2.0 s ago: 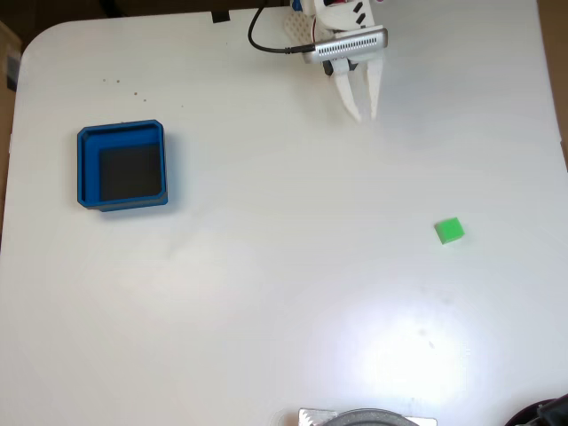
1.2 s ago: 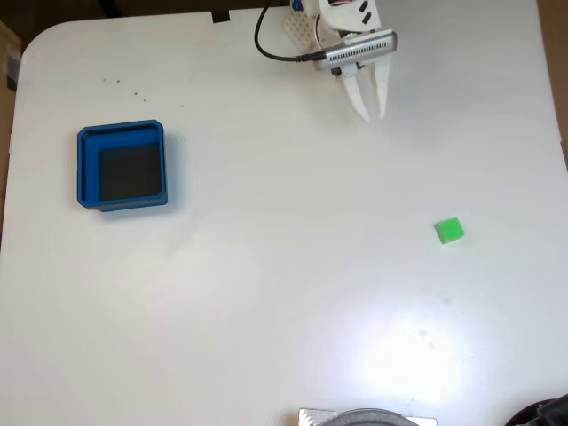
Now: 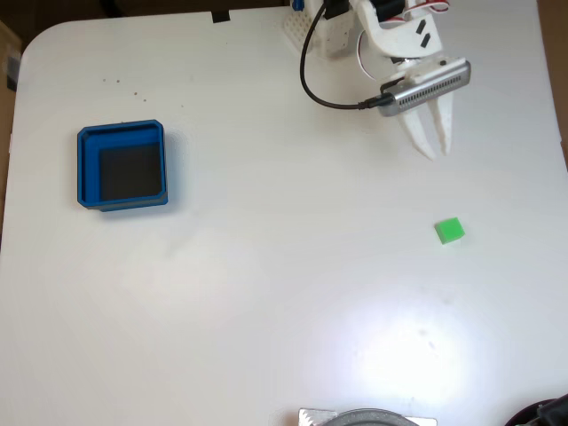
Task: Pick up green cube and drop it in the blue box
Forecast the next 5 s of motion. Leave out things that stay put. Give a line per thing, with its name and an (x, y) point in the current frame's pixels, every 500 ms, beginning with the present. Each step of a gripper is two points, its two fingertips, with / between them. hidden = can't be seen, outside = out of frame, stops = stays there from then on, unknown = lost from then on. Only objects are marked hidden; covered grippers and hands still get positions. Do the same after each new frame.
gripper: (447, 155)/(447, 155) (471, 187)/(471, 187) (465, 203)/(465, 203) (457, 206)/(457, 206) (464, 217)/(464, 217) (462, 220)/(460, 222) (465, 214)/(451, 225) (463, 211)/(444, 225) (461, 217)/(441, 229) (464, 215)/(444, 228) (465, 220)/(445, 231)

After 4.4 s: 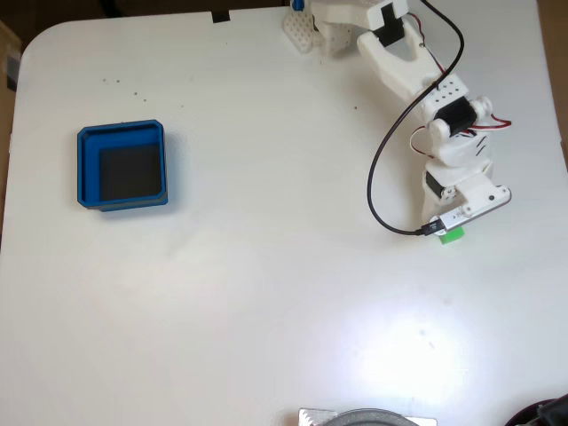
green cube: (449, 231) (449, 231) (449, 231) (449, 231) (449, 231) (449, 231) (449, 231) (449, 231) (449, 231) (455, 229) (458, 220)
gripper: (463, 214)/(444, 227) (465, 220)/(445, 232) (467, 219)/(446, 230) (472, 218)/(451, 228) (471, 222)/(450, 232) (466, 222)/(446, 232) (466, 222)/(446, 232) (474, 229)/(453, 239) (474, 229)/(453, 239) (474, 229)/(461, 235) (472, 226)/(466, 230)

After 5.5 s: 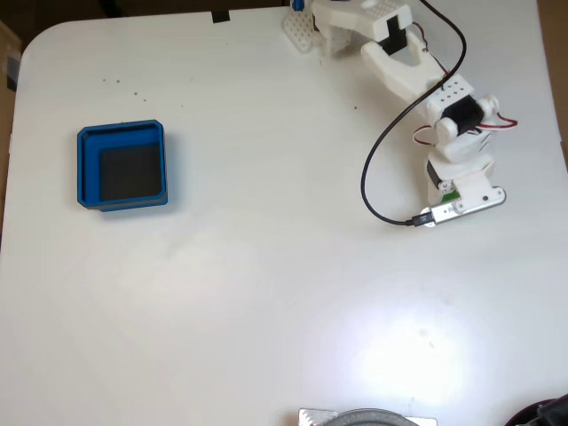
green cube: (453, 201) (419, 196) (361, 197) (273, 184) (196, 170) (162, 151) (128, 131) (127, 144) (126, 155) (123, 159) (122, 169)
gripper: (459, 203)/(453, 206) (469, 174)/(462, 178) (374, 197)/(366, 199) (247, 191)/(239, 189) (206, 176)/(198, 173) (145, 137)/(139, 133) (135, 139)/(129, 134) (119, 154)/(114, 150) (129, 164)/(123, 160) (128, 170)/(123, 166) (124, 166)/(118, 161)

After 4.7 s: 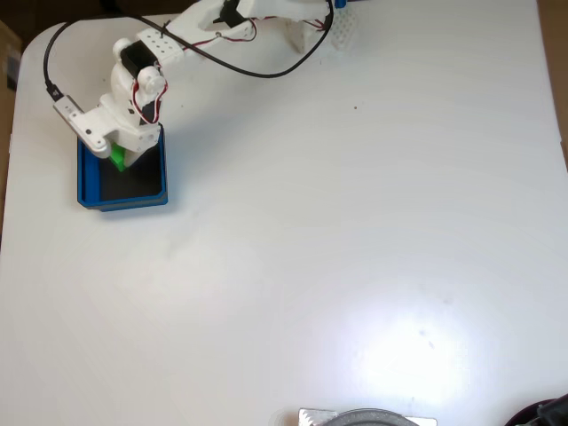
green cube: (120, 156) (123, 180) stops
gripper: (125, 167)/(119, 162) (124, 166)/(116, 159) (124, 166)/(116, 159) (113, 158)/(106, 151) (121, 129)/(113, 122) (168, 99)/(159, 92) (188, 90)/(180, 82) (216, 86)/(208, 79) (232, 94)/(224, 87) (249, 114)/(240, 109) (304, 130)/(293, 128)

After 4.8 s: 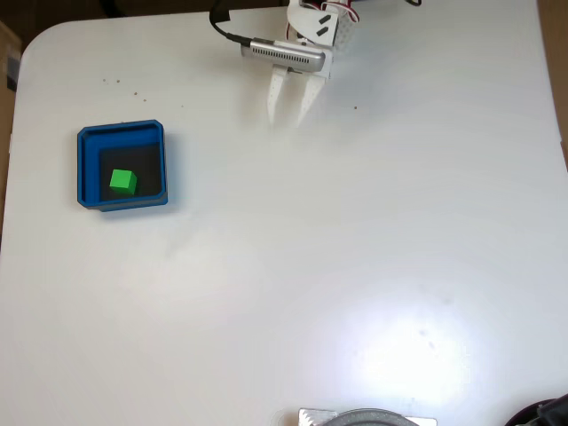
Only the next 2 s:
gripper: (289, 127)/(278, 125) (335, 130)/(325, 130) (367, 125)/(357, 127) (367, 124)/(362, 125) (367, 124)/(366, 124)

